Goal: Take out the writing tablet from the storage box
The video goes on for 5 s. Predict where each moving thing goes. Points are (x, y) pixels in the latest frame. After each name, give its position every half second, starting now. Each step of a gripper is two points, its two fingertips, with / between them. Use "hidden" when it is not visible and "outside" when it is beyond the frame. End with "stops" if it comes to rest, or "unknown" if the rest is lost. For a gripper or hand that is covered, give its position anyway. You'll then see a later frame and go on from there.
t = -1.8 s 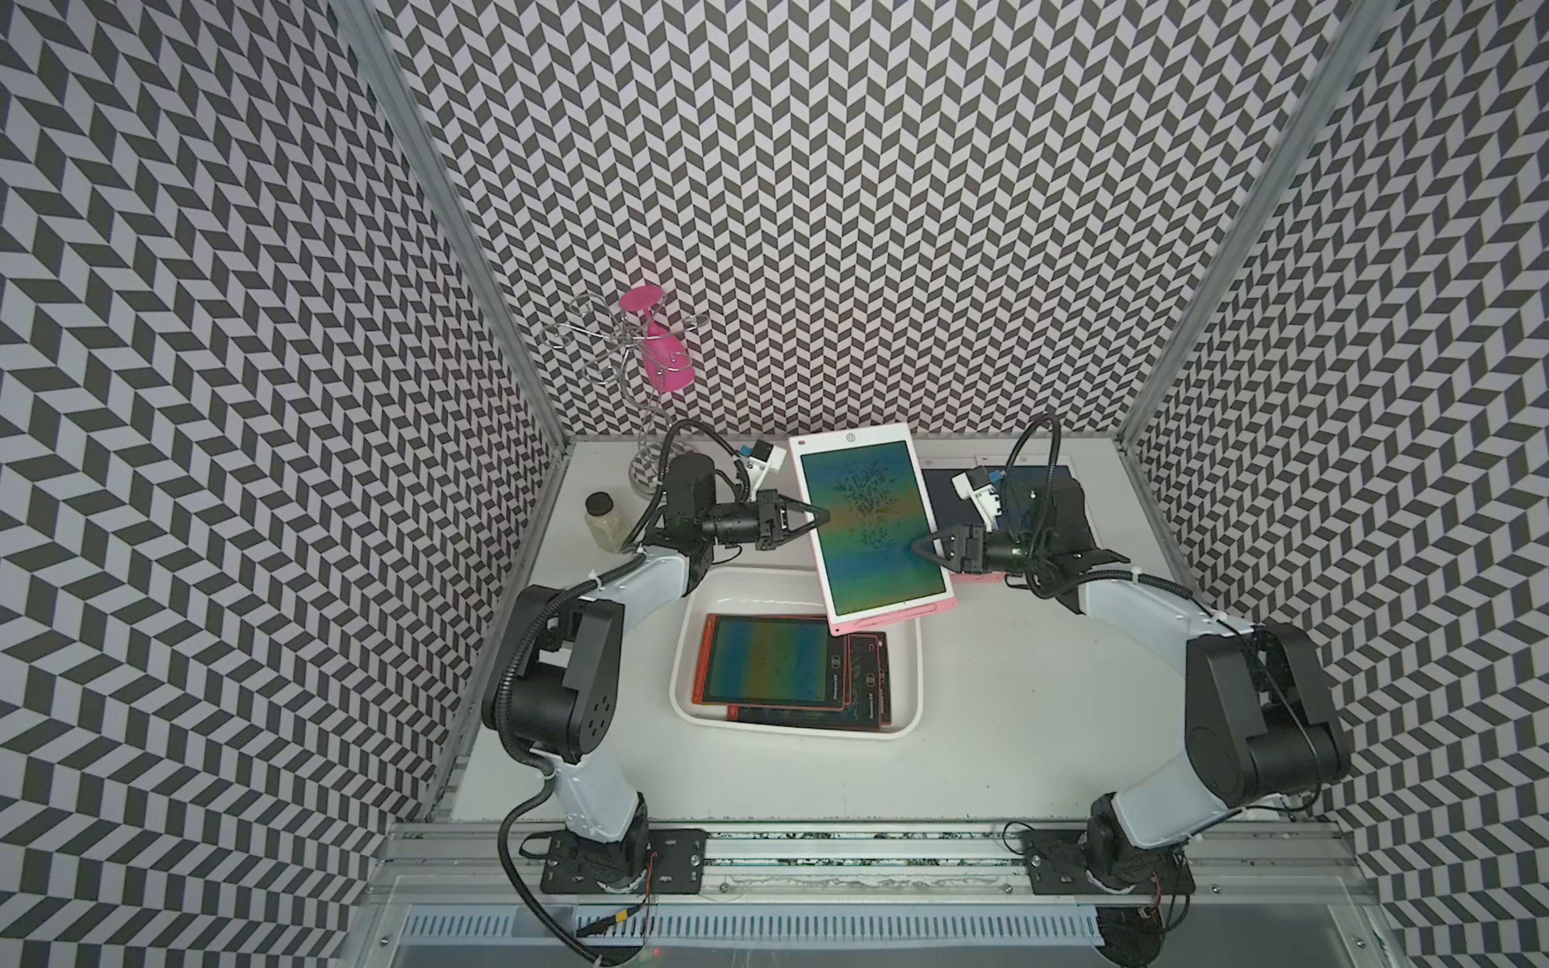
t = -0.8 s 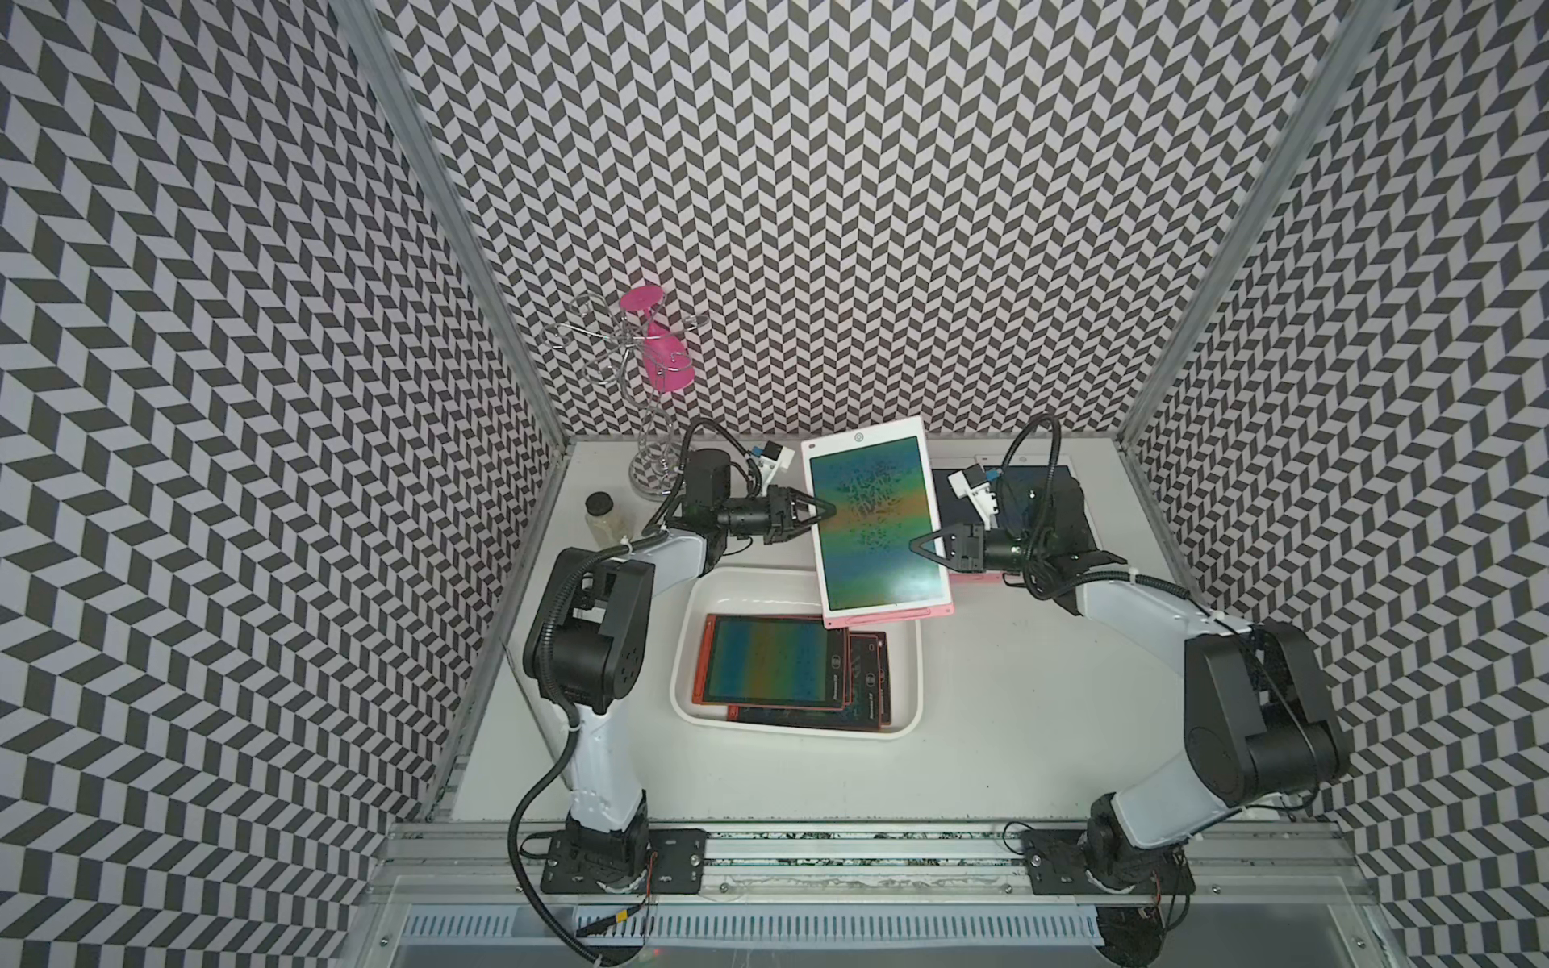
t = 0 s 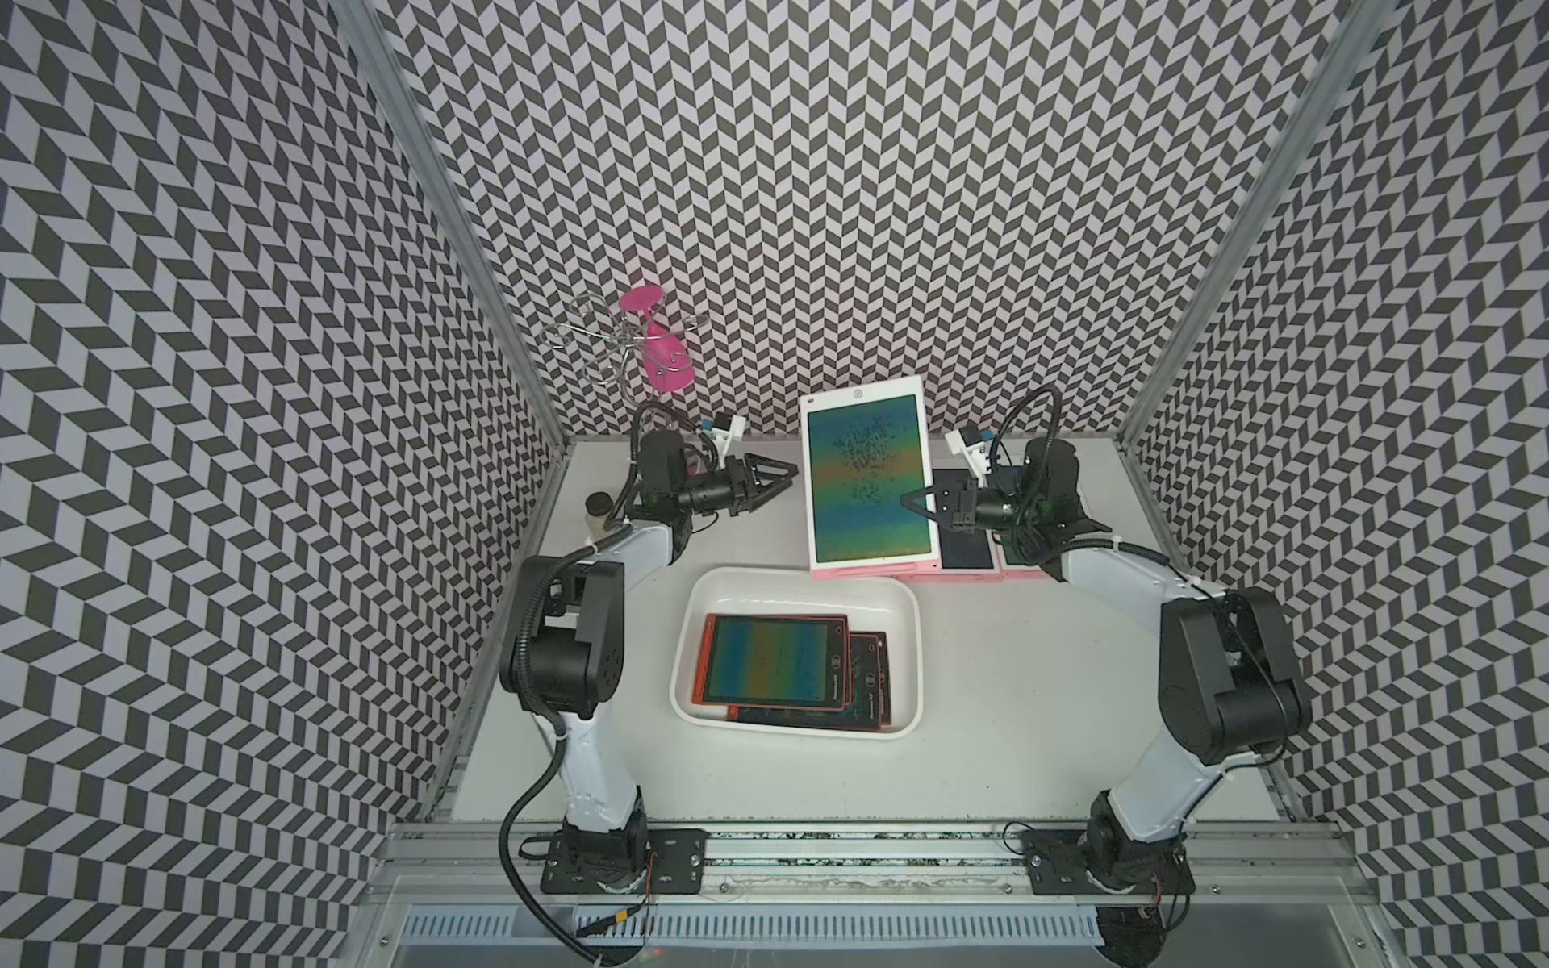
white and pink writing tablet: (869, 477) (857, 469) (841, 475) (830, 498) (833, 508) stops
red tablet with rainbow screen: (772, 661) (772, 661) (772, 661) (772, 661) (772, 662) (775, 678) (777, 693) stops
red tablet with dark screen: (774, 663) (774, 663) (774, 663) (774, 663) (774, 664) (778, 680) (781, 695) stops
red tablet with scribbled screen: (808, 680) (808, 680) (808, 680) (808, 680) (808, 680) (813, 693) (817, 707) stops
white storage box: (796, 651) (796, 651) (796, 651) (796, 651) (796, 652) (801, 666) (805, 681) stops
robot's left gripper: (792, 479)/(798, 470) (757, 469)/(768, 460) (756, 487)/(768, 477) (761, 496)/(775, 486) (795, 543)/(810, 535) (812, 562)/(827, 557) (845, 576)/(860, 574) (860, 583)/(874, 582) (791, 518)/(808, 512) (771, 514)/(786, 506) (773, 517)/(788, 508)
robot's right gripper: (903, 499)/(903, 500) (883, 473)/(883, 474) (864, 489)/(865, 491) (859, 520)/(859, 522) (859, 522)/(860, 523) stops

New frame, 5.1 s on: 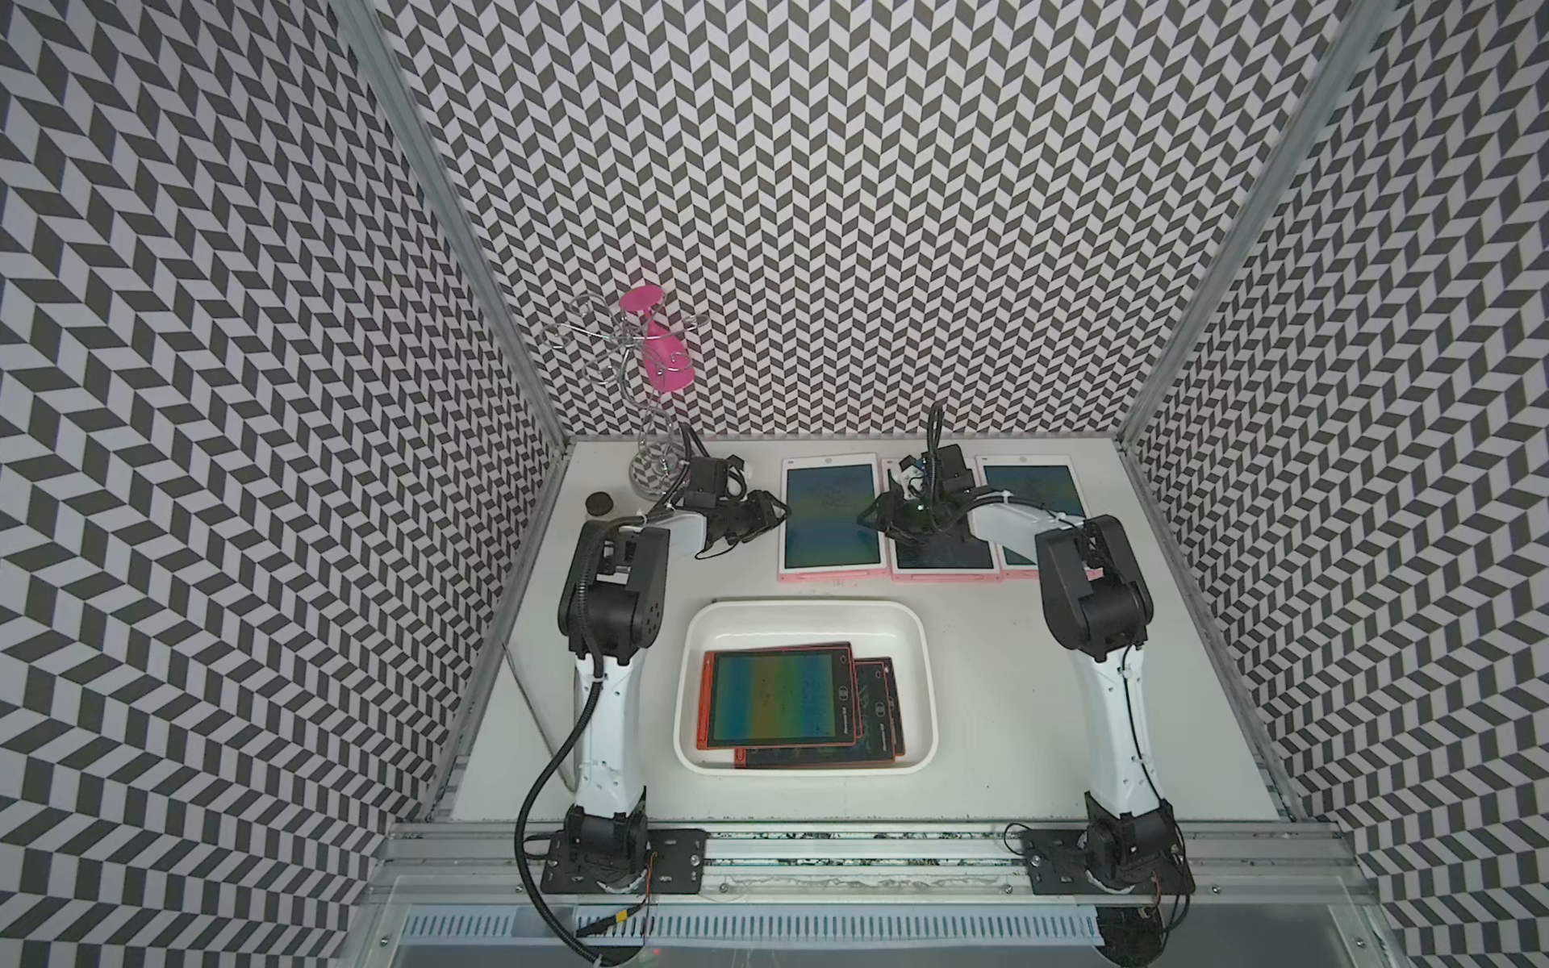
robot's left gripper: (773, 521)/(788, 512) (774, 522)/(790, 513) (778, 518)/(793, 510) (784, 516)/(800, 508) (785, 516)/(800, 508) (787, 517)/(802, 509) (793, 519)/(809, 511) (772, 529)/(789, 519) (738, 524)/(758, 515) (715, 603)/(737, 591) (711, 617)/(733, 605)
robot's right gripper: (856, 522)/(869, 531) (858, 520)/(874, 530) (860, 519)/(879, 528) (865, 518)/(885, 526) (867, 520)/(887, 528) (880, 479)/(898, 486) (902, 490)/(919, 498) (920, 494)/(938, 502) (925, 557)/(946, 561) (895, 629)/(915, 628) (889, 641)/(910, 640)

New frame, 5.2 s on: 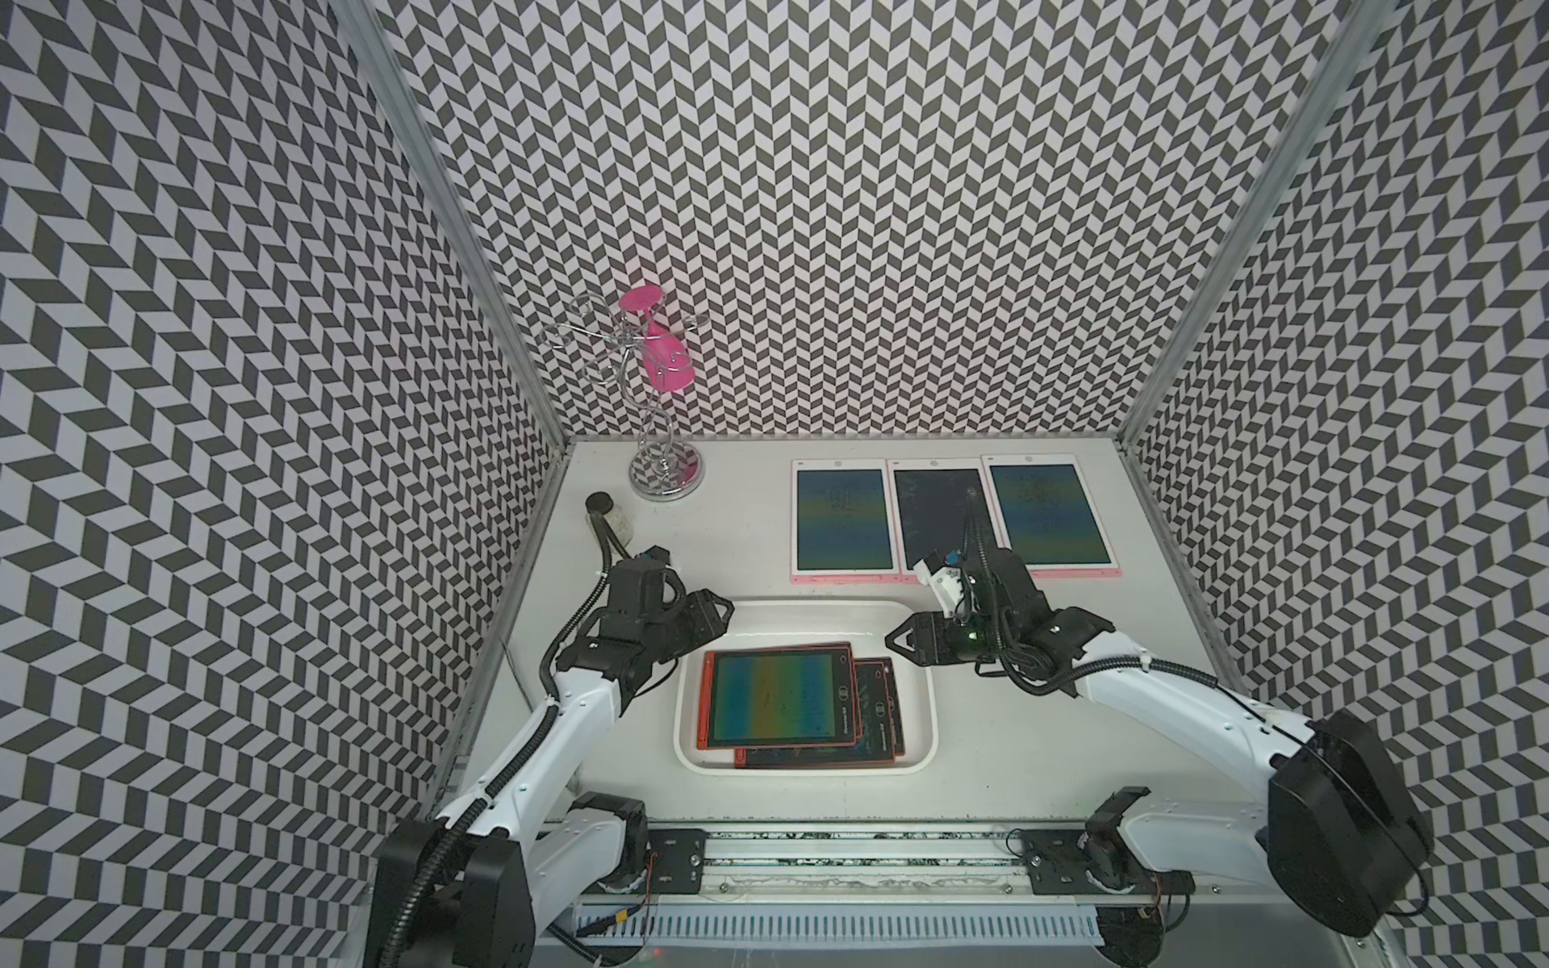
robot's left gripper: (710, 618)/(733, 606) (722, 629)/(745, 618) (721, 640)/(744, 629) (719, 650)/(742, 639) (722, 657)/(745, 647) (726, 654)/(748, 644) stops
robot's right gripper: (886, 643)/(906, 642) (862, 664)/(881, 662) (846, 674)/(865, 672) (838, 669)/(857, 667) (834, 672)/(853, 671) (829, 670)/(848, 668) (817, 656)/(835, 654) (816, 638)/(834, 636) (810, 629)/(827, 627) stops

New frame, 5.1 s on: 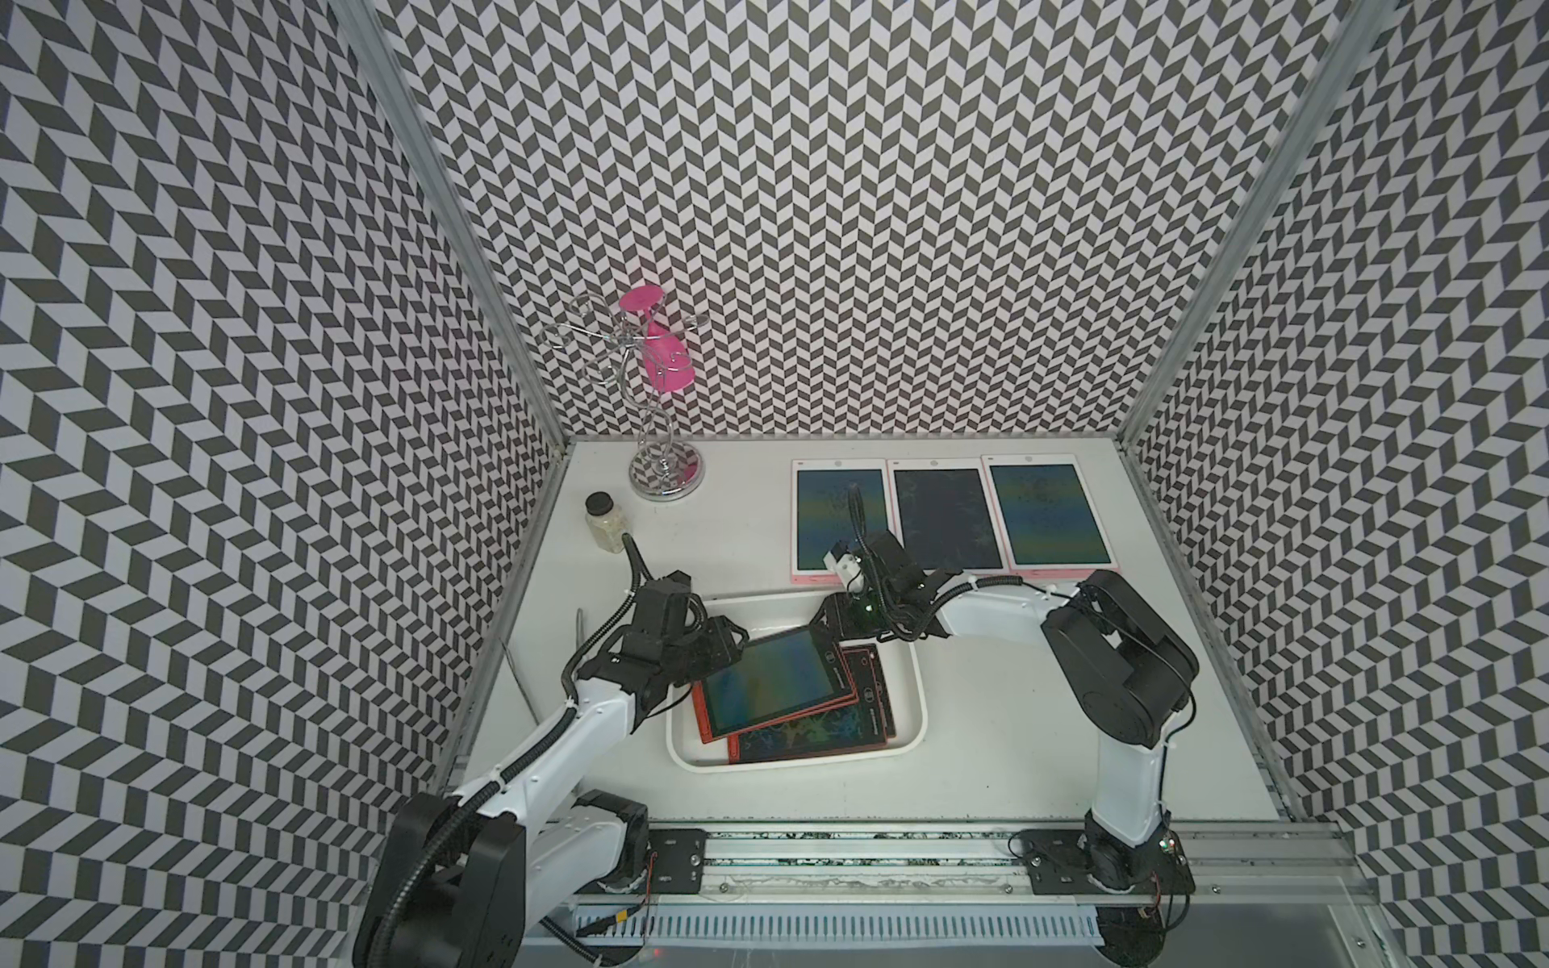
red tablet with rainbow screen: (772, 680) (772, 680) (772, 680) (772, 680) (770, 679) (767, 678) (768, 676) (770, 670) (770, 661) (767, 651) (757, 642)
robot's left gripper: (727, 646)/(748, 636) (721, 681)/(746, 669) (698, 688)/(725, 673) (693, 697)/(720, 681) (683, 701)/(712, 683) (689, 712)/(718, 695) (693, 709)/(721, 691) (695, 701)/(722, 684) (701, 680)/(723, 666) (724, 648)/(729, 644) (718, 632)/(719, 632)

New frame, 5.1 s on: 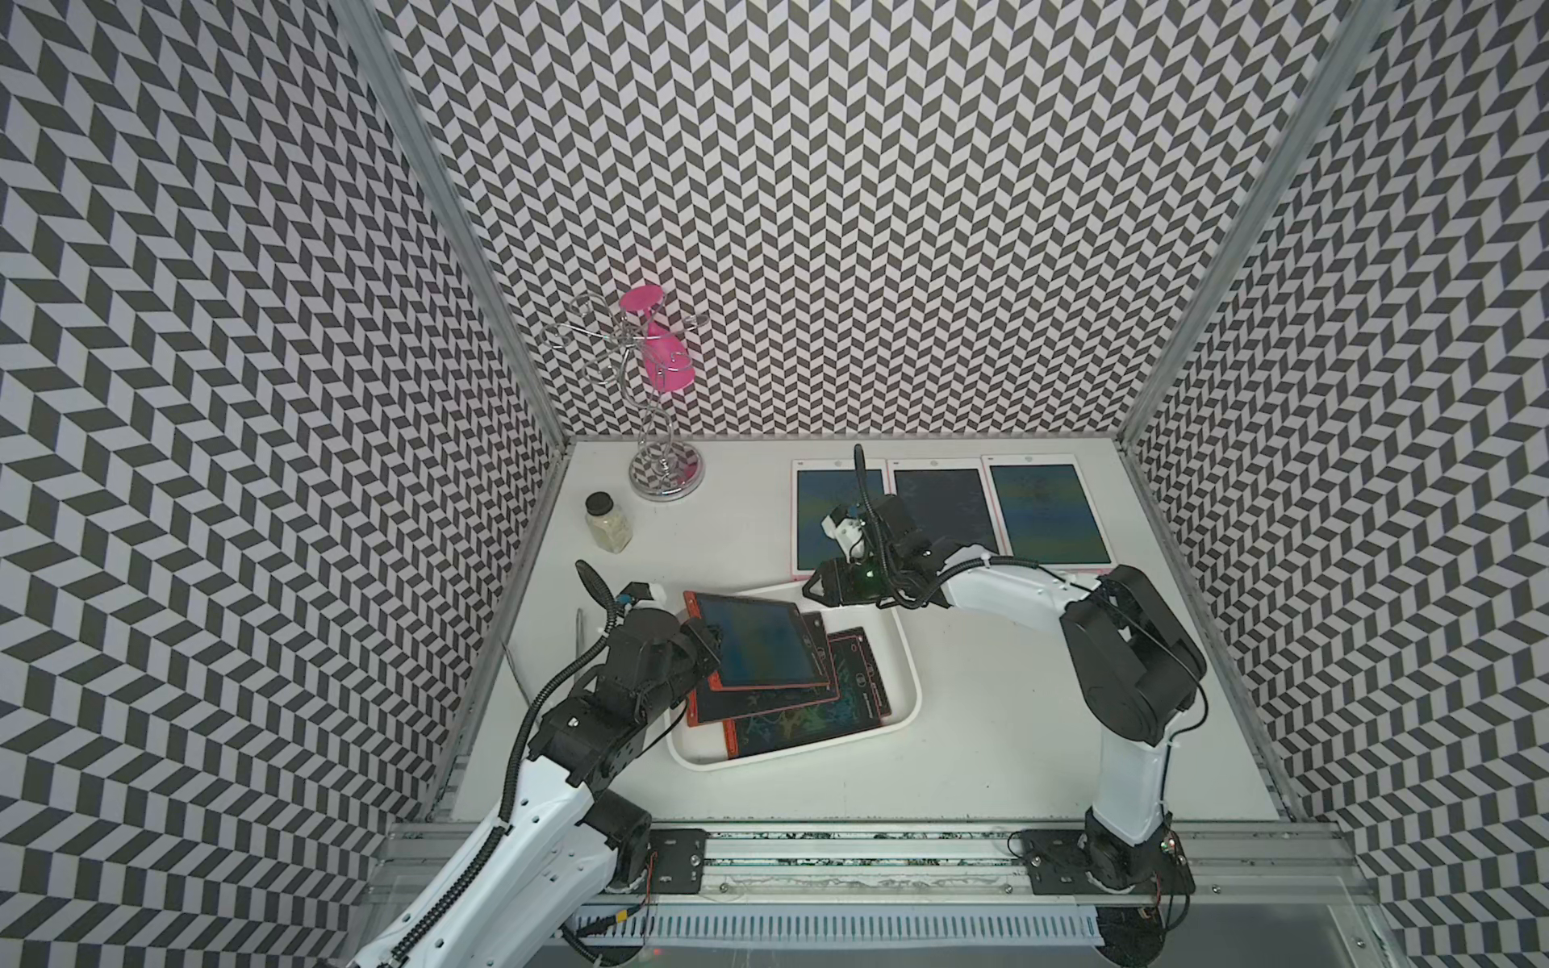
red tablet with rainbow screen: (755, 641) (755, 549) (766, 537) (773, 527) (779, 526) (788, 528) (791, 524) (790, 518) (793, 518) (824, 516) (852, 530)
robot's left gripper: (717, 630)/(718, 629) (718, 539)/(718, 539) (730, 535)/(731, 535) (729, 528)/(729, 527) (734, 525)/(734, 524) (742, 534)/(742, 533) (746, 532)/(746, 532) (748, 532)/(748, 531) (750, 540)/(750, 539) (758, 568)/(762, 555) (713, 539)/(728, 524)
robot's right gripper: (805, 590)/(826, 589) (847, 544)/(868, 548) (876, 566)/(892, 573) (848, 571)/(858, 577) (837, 567)/(844, 574) (830, 562)/(836, 569) (819, 548)/(825, 554) (814, 534)/(818, 538) (814, 525)/(816, 527) (844, 511)/(846, 513) (878, 528)/(879, 529)

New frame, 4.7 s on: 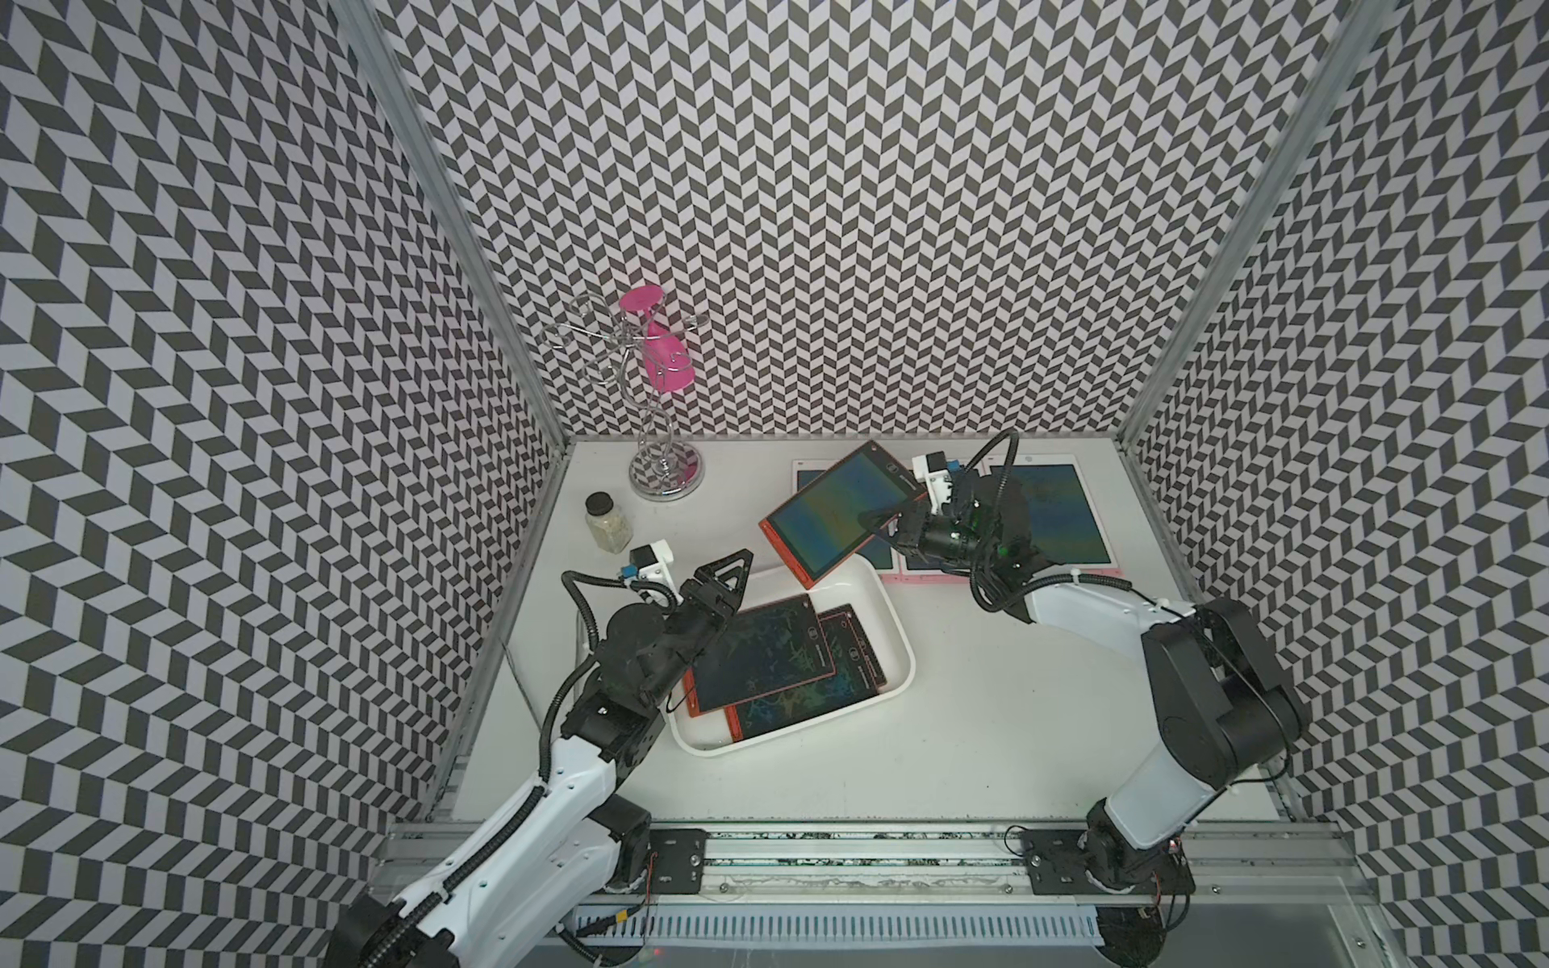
red tablet with rainbow screen: (842, 513) (858, 541) (866, 555) (867, 557) (867, 557) (867, 557) (905, 569) (961, 583) (981, 589) (1023, 592) (1050, 636)
robot's left gripper: (742, 567)/(749, 552) (740, 518)/(759, 508) (787, 541)/(803, 540) (795, 551)/(810, 550) (822, 559)/(831, 559) (829, 560)/(831, 560) (843, 567)/(843, 567) (870, 574)/(870, 574) (928, 585)/(928, 585) (989, 595)/(990, 595) (1026, 639)/(1027, 639)
robot's right gripper: (859, 518)/(861, 519) (884, 542)/(885, 543) (894, 557)/(895, 557) (894, 560)/(895, 561) (894, 560)/(895, 560) (894, 556)/(895, 557) (894, 544)/(899, 550) (933, 517)/(945, 529) (1034, 518)/(1057, 541) (1084, 523)/(1109, 550) (1097, 515)/(1124, 543)

